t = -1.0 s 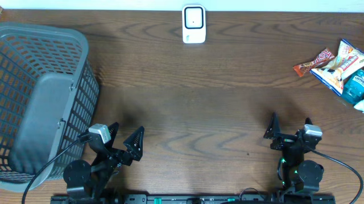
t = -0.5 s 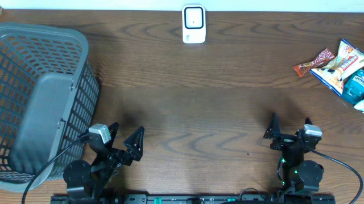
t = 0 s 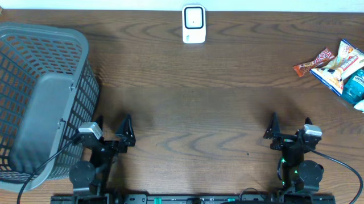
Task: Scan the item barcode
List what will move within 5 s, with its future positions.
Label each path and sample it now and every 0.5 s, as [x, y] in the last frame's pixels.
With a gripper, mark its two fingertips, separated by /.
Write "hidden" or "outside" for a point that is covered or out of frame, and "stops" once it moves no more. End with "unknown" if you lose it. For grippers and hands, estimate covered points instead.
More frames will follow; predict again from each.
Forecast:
robot's left gripper: [101, 116]/[127, 115] [87, 119]/[116, 114] stops

